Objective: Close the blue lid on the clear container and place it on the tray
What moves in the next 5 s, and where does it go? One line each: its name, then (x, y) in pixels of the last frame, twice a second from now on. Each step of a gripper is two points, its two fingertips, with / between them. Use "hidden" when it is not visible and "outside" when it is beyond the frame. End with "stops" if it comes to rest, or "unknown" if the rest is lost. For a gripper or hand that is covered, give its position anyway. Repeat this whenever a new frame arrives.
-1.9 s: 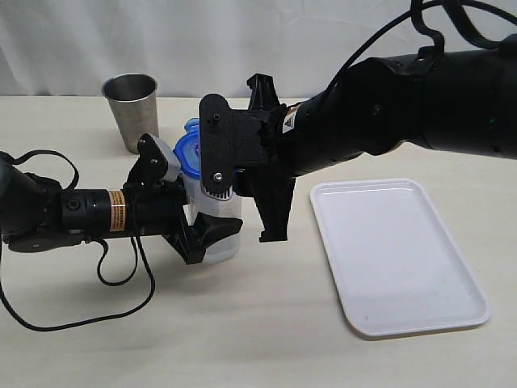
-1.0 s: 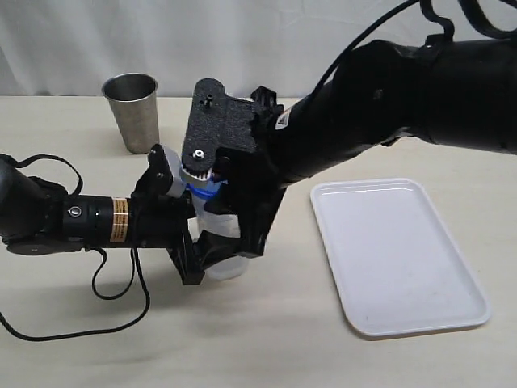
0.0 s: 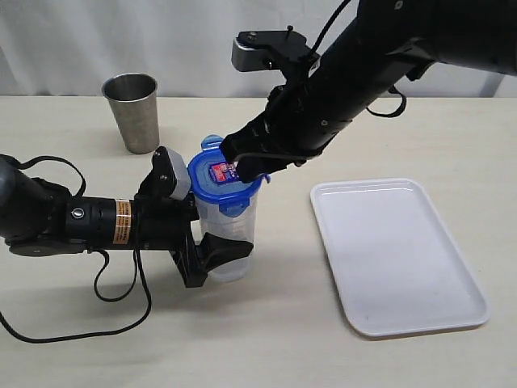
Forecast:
clear plastic container: (226, 226) (221, 223) (215, 220) (210, 218) (218, 219) (226, 218) (227, 220) (225, 220) (224, 226) (228, 212) (235, 217)
blue snap lid: (225, 175) (219, 172) (211, 170) (205, 169) (216, 182) (227, 189) (230, 212) (227, 213) (226, 226) (253, 190) (273, 193)
left gripper: (254, 246)/(236, 204) (249, 242)/(231, 201) (243, 238)/(225, 198) (239, 236)/(220, 197) (242, 244)/(229, 199) (246, 250)/(236, 198) (244, 254)/(240, 195) (242, 253)/(239, 195) (239, 255)/(238, 198) (244, 244)/(228, 194) (246, 251)/(228, 201)
right gripper: (243, 180)/(239, 173) (233, 180)/(229, 172) (223, 179)/(219, 171) (216, 178)/(212, 170) (219, 202)/(213, 194) (251, 176)/(244, 169) (214, 206)/(206, 202) (221, 219)/(213, 215) (219, 231)/(210, 227) (268, 197)/(260, 192) (264, 162)/(256, 155)

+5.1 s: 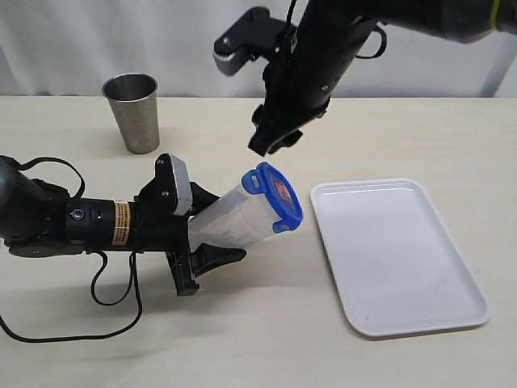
clear plastic container: (237, 219) (237, 219) (237, 219) (236, 218) (234, 217) (234, 221) (235, 230) (236, 230) (212, 233) stops
blue snap lid: (276, 196) (276, 196) (276, 196) (275, 195) (274, 194) (277, 200) (283, 218) (283, 218) (265, 219) (262, 214) (262, 212)
left gripper: (246, 253)/(229, 203) (246, 253)/(229, 203) (246, 253)/(229, 203) (246, 251)/(228, 202) (245, 249)/(226, 200) (244, 249)/(227, 200) (243, 251)/(229, 200) (244, 248)/(229, 200) (228, 249)/(216, 210) (225, 249)/(213, 210) (225, 249)/(212, 208)
right gripper: (259, 155)/(251, 148) (249, 171)/(243, 164) (252, 197)/(246, 189) (249, 186)/(244, 178) (249, 188)/(243, 181) (254, 195)/(247, 189) (269, 207)/(262, 201) (271, 174)/(265, 166) (289, 186)/(285, 177) stops

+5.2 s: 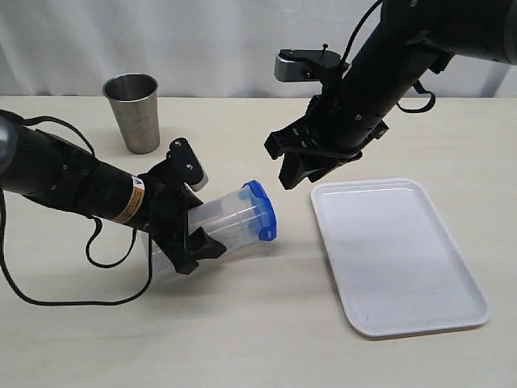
clear plastic container: (212, 229) (212, 226) (212, 227) (212, 228) (212, 228) (211, 227) (211, 227) (210, 229) (245, 190) (275, 139) (281, 144)
blue snap lid: (263, 211) (262, 207) (262, 206) (263, 207) (263, 207) (262, 206) (261, 207) (261, 213) (298, 168) (328, 100) (326, 107)
left gripper: (226, 249)/(212, 208) (226, 247)/(212, 205) (226, 250)/(213, 205) (226, 254)/(215, 205) (226, 254)/(215, 205) (226, 253)/(214, 205) (225, 251)/(214, 204) (222, 250)/(213, 205) (253, 219)/(239, 164) (287, 171)/(261, 109) (299, 175)/(274, 113)
right gripper: (287, 189)/(282, 179) (287, 190)/(282, 180) (272, 191)/(267, 182) (251, 194)/(246, 186) (267, 193)/(262, 185) (254, 200)/(249, 191) (252, 192)/(247, 183) (267, 113)/(262, 103) (346, 67)/(340, 58) (371, 106)/(369, 98) (356, 110)/(353, 99)

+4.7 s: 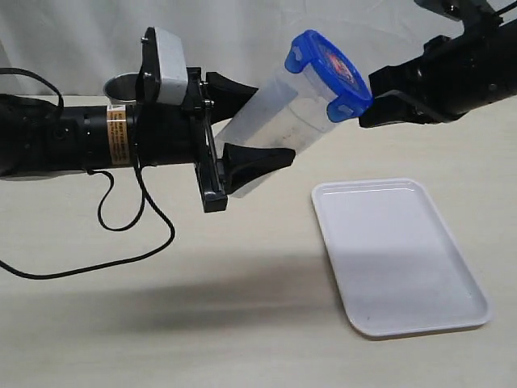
clear plastic container: (279, 123) (283, 158) (292, 132) (333, 131) (374, 158) (415, 193) (441, 206) (442, 188) (418, 192) (404, 199) (395, 211)
blue snap lid: (331, 75) (323, 129) (341, 123) (380, 163) (422, 188) (464, 208) (485, 196) (473, 136) (435, 137) (422, 151) (407, 166)
left gripper: (295, 154)/(263, 91) (302, 189)/(281, 128) (305, 155)/(289, 107) (346, 149)/(367, 100) (385, 177)/(403, 129) (425, 214)/(429, 167) (453, 227)/(441, 180) (465, 203)/(432, 159) (439, 207)/(404, 165) (422, 215)/(390, 173) (433, 217)/(392, 170)
right gripper: (361, 126)/(359, 118) (352, 99)/(349, 86) (431, 12)/(427, 4) (437, 9)/(433, 2) (437, 11)/(434, 3) (437, 14)/(433, 5) (444, 22)/(440, 12) (464, 38)/(461, 26) (434, 122)/(429, 112) (422, 147)/(418, 138) (416, 158)/(411, 149)

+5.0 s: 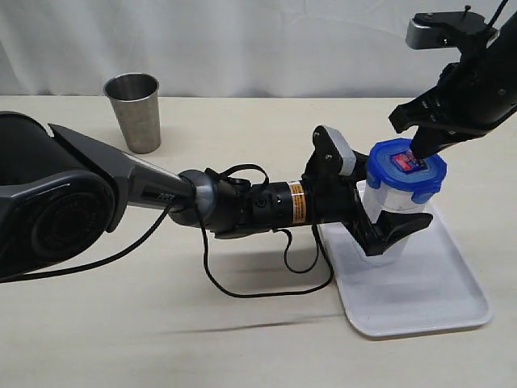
left gripper: (433, 217)/(392, 170) (433, 224)/(394, 170) (401, 230)/(371, 175) (344, 189)/(329, 148) (287, 119)/(282, 98) (252, 78)/(254, 67) outside outside outside outside outside
right gripper: (416, 158)/(411, 149) (417, 158)/(412, 149) (416, 157)/(412, 148) (427, 128)/(423, 119) (447, 82)/(443, 71) (458, 54)/(455, 43) outside outside outside outside outside

